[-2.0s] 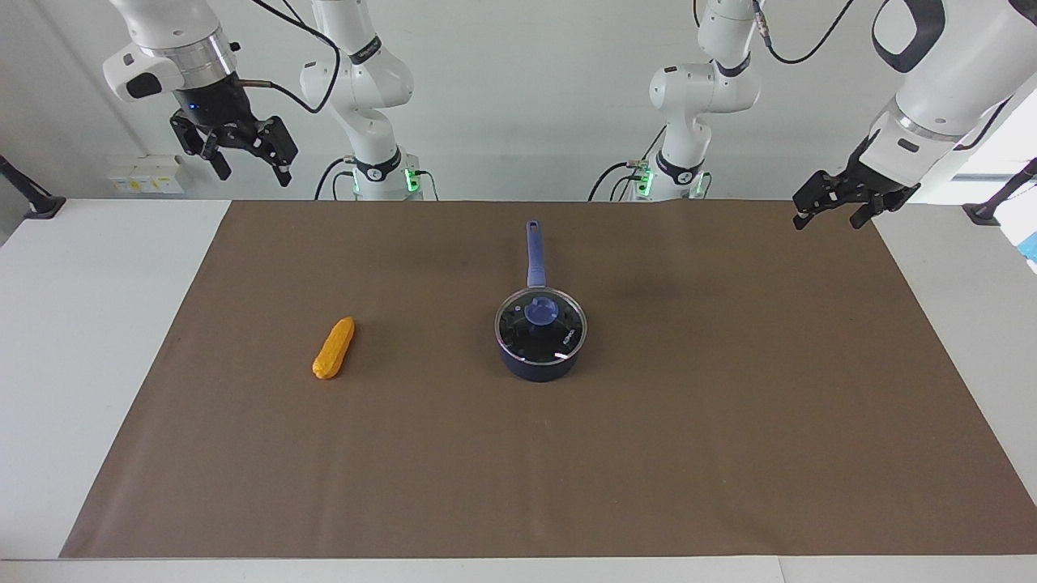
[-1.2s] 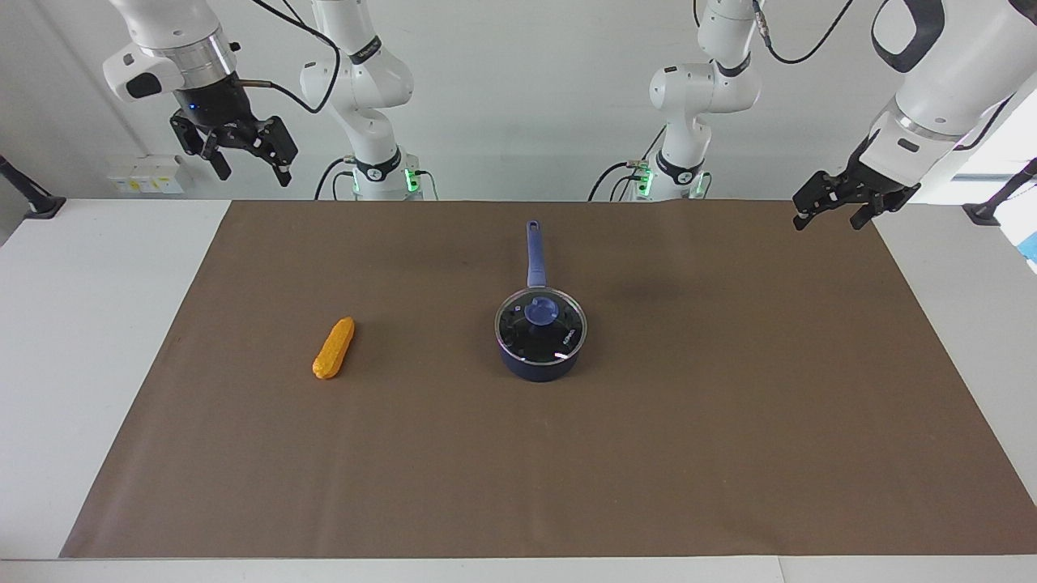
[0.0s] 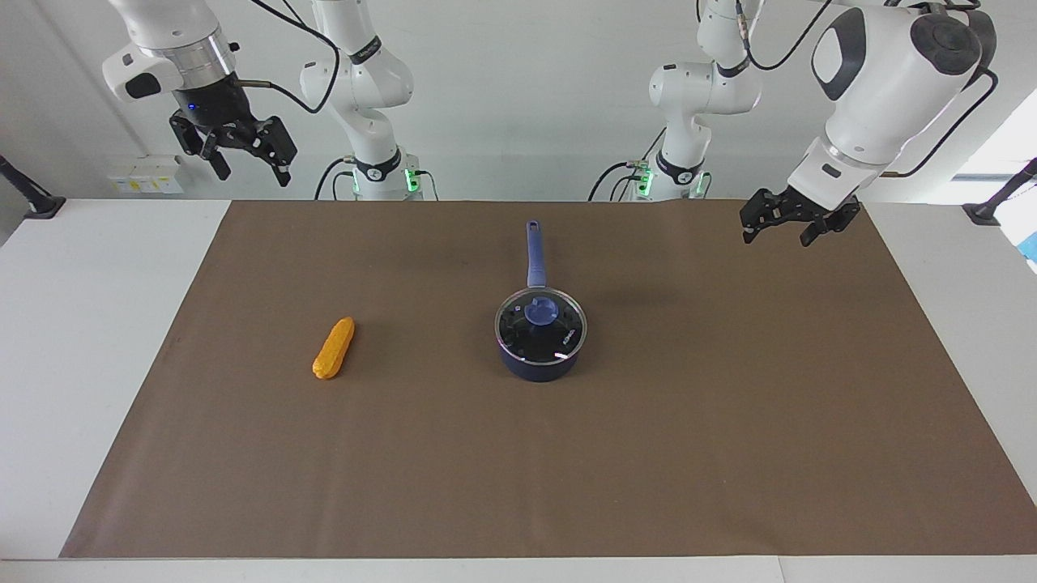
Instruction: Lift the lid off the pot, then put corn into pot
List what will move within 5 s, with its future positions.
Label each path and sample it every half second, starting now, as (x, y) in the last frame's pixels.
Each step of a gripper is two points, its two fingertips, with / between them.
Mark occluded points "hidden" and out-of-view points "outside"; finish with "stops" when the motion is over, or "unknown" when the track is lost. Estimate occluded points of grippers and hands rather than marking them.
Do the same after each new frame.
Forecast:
yellow corn cob: (334, 348) (334, 348) (334, 348) (334, 348) (334, 348) (333, 349) (329, 349) (320, 348) (307, 329) stops
robot's left gripper: (752, 239)/(805, 241) (703, 250)/(755, 254) (643, 267)/(691, 271) (582, 275)/(628, 276) (539, 271)/(583, 270) (526, 262)/(569, 261) (522, 267)/(567, 265) (524, 293)/(570, 289) (525, 311)/(571, 308) stops
robot's right gripper: (227, 176)/(284, 182) (232, 219)/(287, 226) (262, 319)/(312, 325) (302, 348)/(348, 352) (314, 358)/(357, 362) (313, 357)/(348, 361) (323, 359)/(341, 362) (312, 361)/(331, 363) (296, 340)/(317, 343) stops

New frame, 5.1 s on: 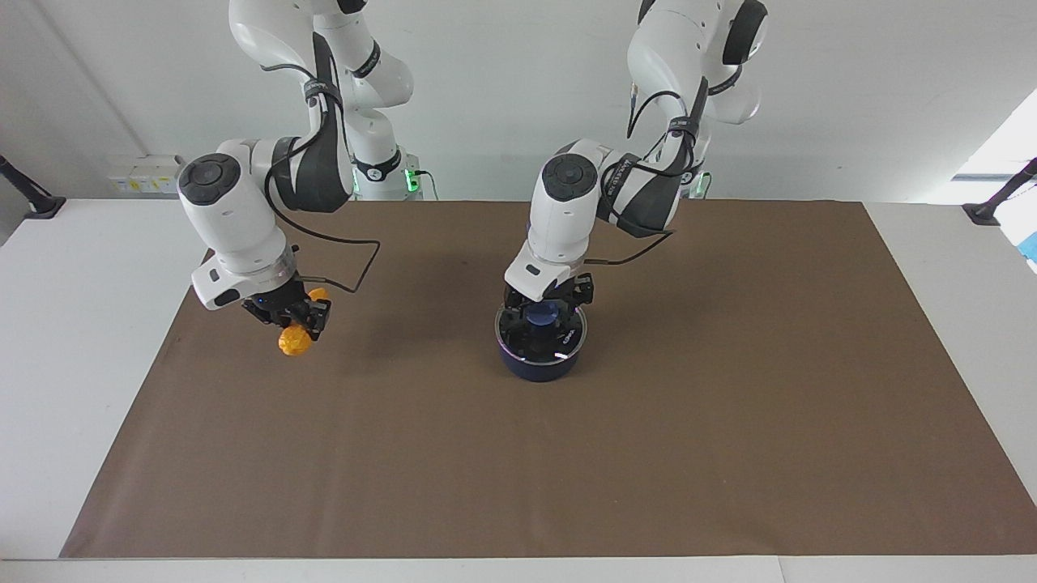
yellow corn cob: (303, 322) (303, 322) (303, 322) (299, 302) (333, 289) (449, 301) (516, 317) (533, 325) (538, 328) (549, 332) (555, 340)
glass lid with blue knob: (540, 324) (540, 324) (543, 324) (559, 324) (630, 325) (700, 324) (752, 321) (778, 319) (779, 325) (771, 330) (771, 330)
robot's left gripper: (522, 315)/(568, 312) (522, 316)/(565, 313) (526, 316)/(558, 315) (544, 314)/(576, 311) (615, 312)/(650, 312) (694, 315)/(729, 318) (742, 310)/(776, 316) (775, 303)/(807, 310) (771, 313)/(801, 319) (764, 322)/(794, 327) (760, 323)/(803, 331)
robot's right gripper: (294, 334)/(315, 337) (295, 334)/(315, 336) (295, 334)/(315, 336) (290, 313)/(311, 316) (326, 296)/(348, 298) (443, 310)/(465, 312) (511, 324)/(531, 324) (527, 331)/(546, 330) (525, 338)/(545, 337) (543, 338)/(562, 336) (521, 344)/(565, 341)

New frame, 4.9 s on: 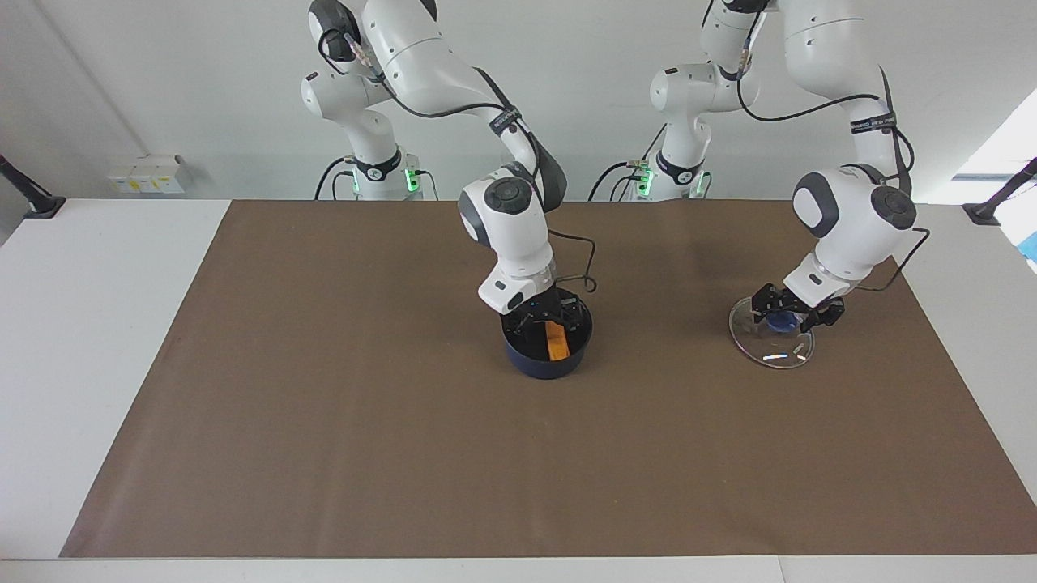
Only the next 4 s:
robot's left gripper: (759, 322)/(801, 330) (775, 328)/(821, 336) (777, 314)/(825, 318) (786, 289)/(837, 287) (808, 266)/(861, 264) (815, 239)/(870, 238) (813, 230)/(868, 229) stops
robot's right gripper: (528, 341)/(566, 339) (508, 355)/(555, 351) (411, 336)/(462, 335) (305, 287)/(359, 290) (262, 216)/(318, 223) (236, 177)/(292, 185) (222, 178)/(280, 184) (224, 182)/(283, 185) (231, 183)/(290, 185)

